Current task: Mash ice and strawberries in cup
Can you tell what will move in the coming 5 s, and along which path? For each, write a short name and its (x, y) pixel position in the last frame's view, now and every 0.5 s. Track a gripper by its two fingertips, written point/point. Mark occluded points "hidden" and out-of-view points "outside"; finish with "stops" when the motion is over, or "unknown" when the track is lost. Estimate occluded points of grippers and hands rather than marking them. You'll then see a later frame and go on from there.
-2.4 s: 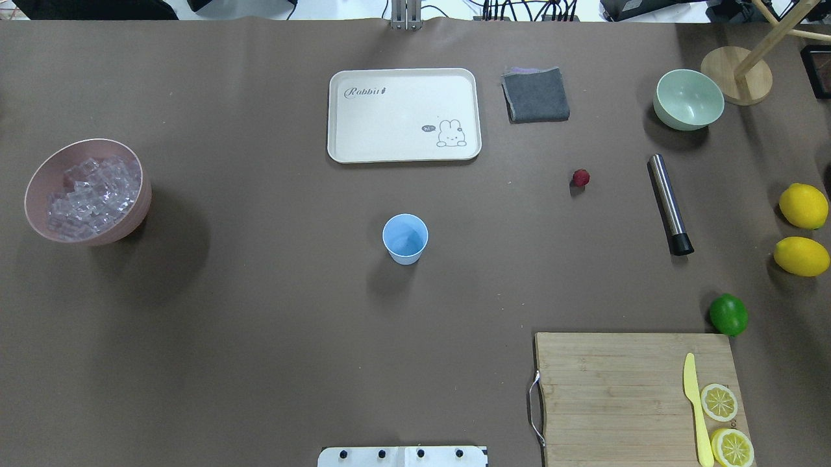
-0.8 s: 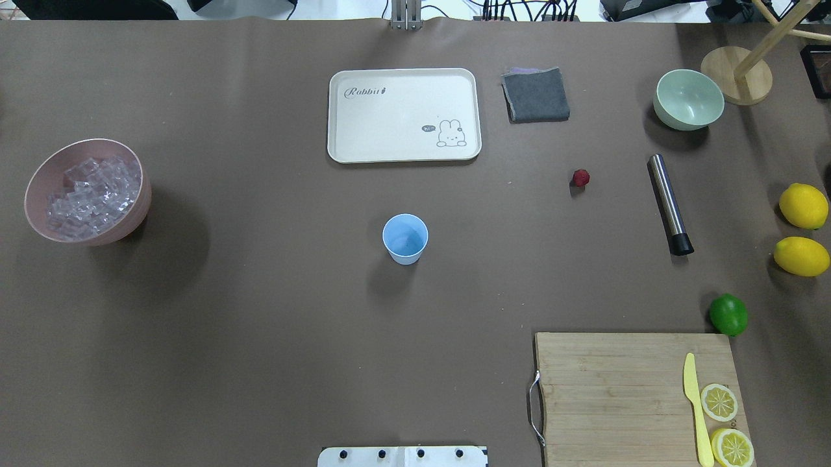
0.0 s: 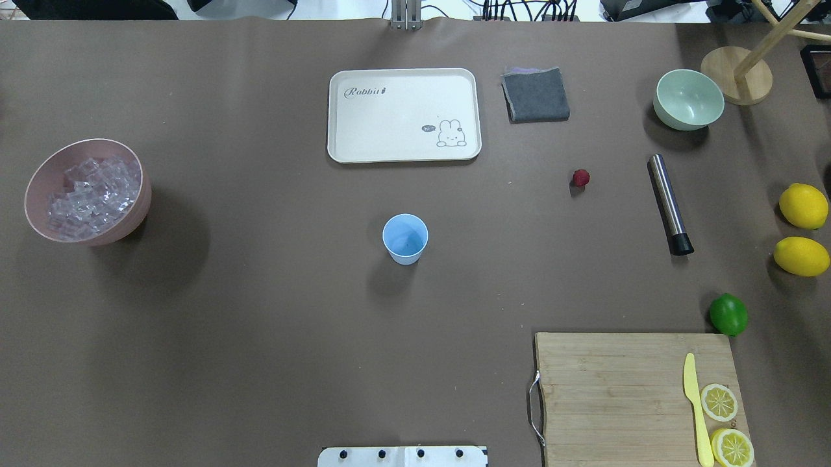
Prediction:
robot's left gripper: outside outside (16, 106)/(55, 132) (65, 137)/(95, 168) (61, 156)/(87, 190) (76, 176)/(99, 210) (75, 187)/(95, 220) (84, 190)/(99, 215) (87, 191)/(90, 196) (81, 182)/(82, 184) (81, 165)/(104, 191)

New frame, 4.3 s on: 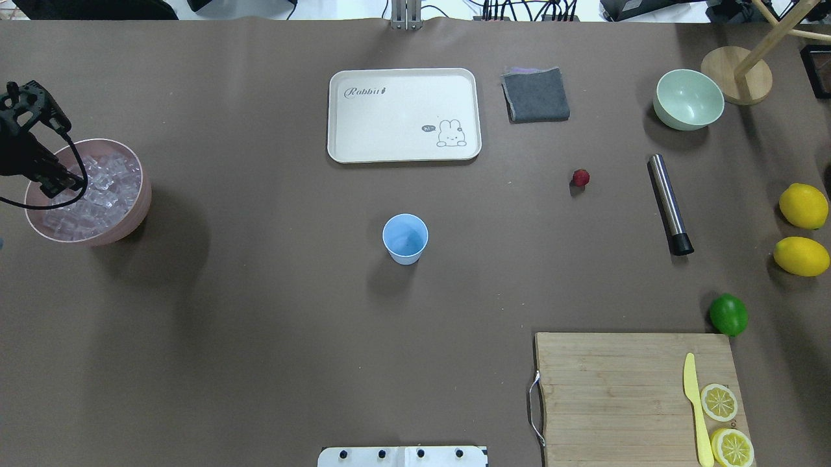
clear ice cube: (106, 208) (106, 208) (106, 208) (106, 208) (106, 208) (106, 208) (106, 208) (107, 208) (109, 211) (105, 200) (102, 188)
robot's left gripper: (81, 186)/(81, 186) (82, 171)/(95, 188) (88, 163)/(114, 193) (94, 170)/(116, 195) (100, 181)/(108, 190) (92, 178)/(92, 178) (81, 169)/(95, 184) (79, 169)/(106, 199) (85, 181)/(111, 210) (99, 190)/(108, 201) (95, 182)/(102, 190)

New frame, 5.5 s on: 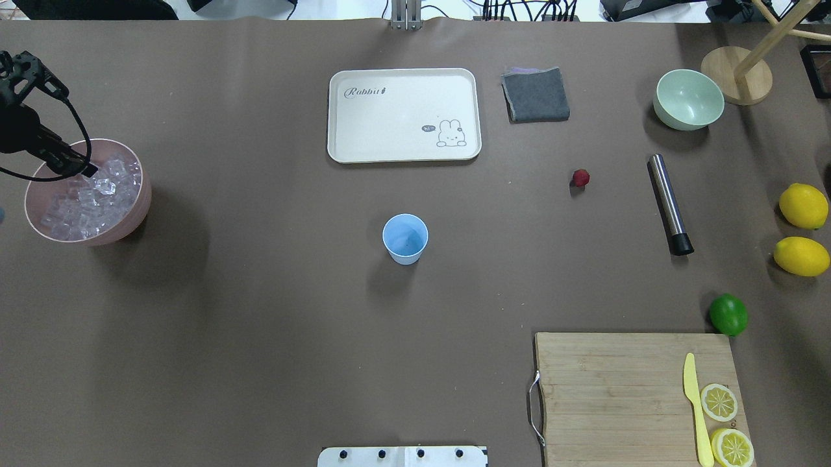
clear ice cube: (97, 175) (126, 152) (208, 154) (292, 180) (361, 211) (382, 225) (395, 235) (403, 243) stops
robot's left gripper: (88, 166)/(95, 173) (114, 137)/(121, 144) (207, 146)/(215, 151) (296, 172)/(304, 176) (357, 202)/(367, 204) (389, 228)/(399, 231) (393, 234)/(402, 237) (393, 234)/(409, 239) (366, 199)/(405, 209) (316, 162)/(351, 177) (248, 139)/(277, 161)

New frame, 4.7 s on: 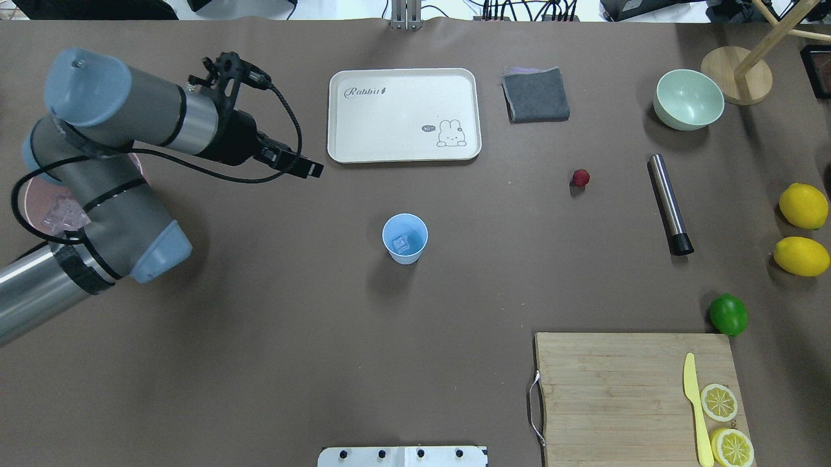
robot's left gripper: (291, 153)/(324, 172) (216, 134)/(242, 158) (135, 142)/(154, 170) (96, 159)/(115, 189) (81, 169)/(101, 198) (80, 177)/(102, 204) (87, 185)/(108, 212) (85, 185)/(106, 211) (90, 188)/(109, 210) (102, 197)/(108, 204) (94, 188)/(99, 195)

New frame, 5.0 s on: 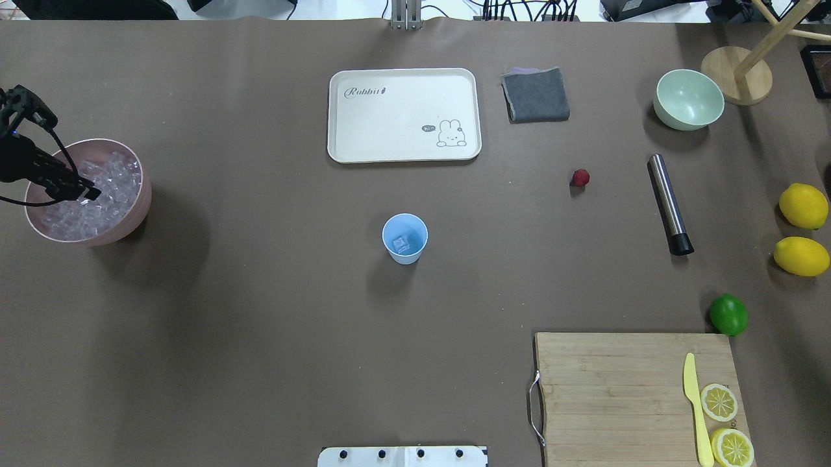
clear ice cube: (88, 201) (109, 172) (171, 166) (239, 172) (314, 208) (372, 232) (401, 236) stops
robot's left gripper: (94, 188)/(99, 195) (113, 163)/(117, 169) (177, 145)/(182, 149) (247, 160)/(254, 164) (322, 195)/(331, 199) (376, 223)/(387, 227) (403, 221)/(413, 225) (405, 221)/(415, 224) (387, 213)/(421, 224) (335, 175)/(373, 190) (265, 148)/(298, 168)

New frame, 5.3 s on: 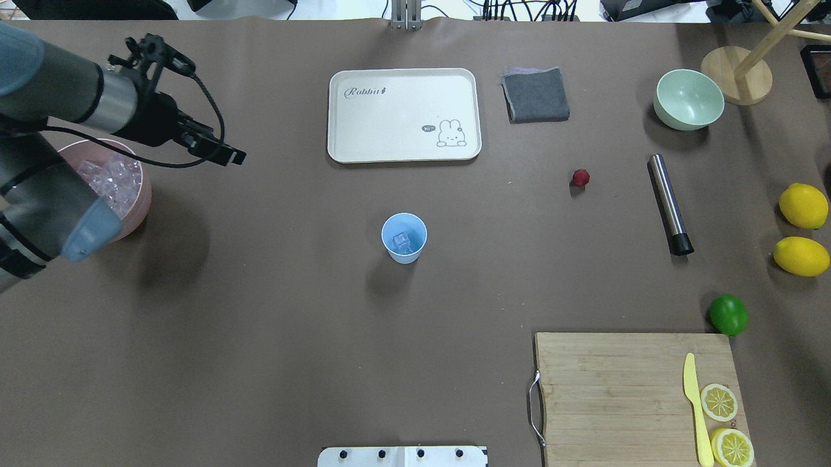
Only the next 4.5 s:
clear ice cube: hidden hidden (86, 217) (86, 217) (86, 217) (89, 220) (94, 225) (96, 224) (88, 210) (97, 174)
robot's left gripper: (214, 136)/(244, 159) (132, 130)/(157, 158) (97, 141)/(119, 171) (80, 160)/(98, 185) (74, 175)/(89, 200) (78, 184)/(92, 209) (92, 198)/(103, 220) (98, 208)/(105, 223) (92, 201)/(95, 208) (89, 168)/(93, 174)

